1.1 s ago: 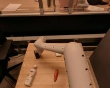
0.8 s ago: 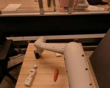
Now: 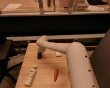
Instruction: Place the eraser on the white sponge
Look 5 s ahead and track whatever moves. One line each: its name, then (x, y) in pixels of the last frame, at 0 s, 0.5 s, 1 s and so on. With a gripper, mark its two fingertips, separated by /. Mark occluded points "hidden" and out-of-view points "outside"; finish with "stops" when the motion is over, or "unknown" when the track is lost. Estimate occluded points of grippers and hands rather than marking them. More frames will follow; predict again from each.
robot's right gripper: (42, 55)/(38, 53) (44, 55)/(40, 53) (45, 53)/(44, 53) (46, 54)/(43, 52) (49, 55)/(40, 51) (48, 55)/(40, 52) (48, 55)/(39, 52) (48, 56)/(38, 53) (47, 56)/(38, 54) (47, 57)/(37, 54) (46, 57)/(38, 54)

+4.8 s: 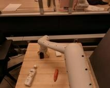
black eraser: (42, 54) (42, 54) (43, 55) (43, 55) (47, 54) (51, 53) (55, 52) (55, 52) (56, 52) (56, 53) (56, 54)
robot's right gripper: (47, 57)/(38, 54) (46, 57)/(38, 54) (43, 56)/(41, 55) (43, 55)/(42, 55) (47, 54)/(46, 54) (51, 53)/(50, 53) (55, 52)/(54, 52) (56, 53)/(53, 51) (58, 54)/(54, 51) (59, 54)/(54, 51) (61, 55)/(53, 50)

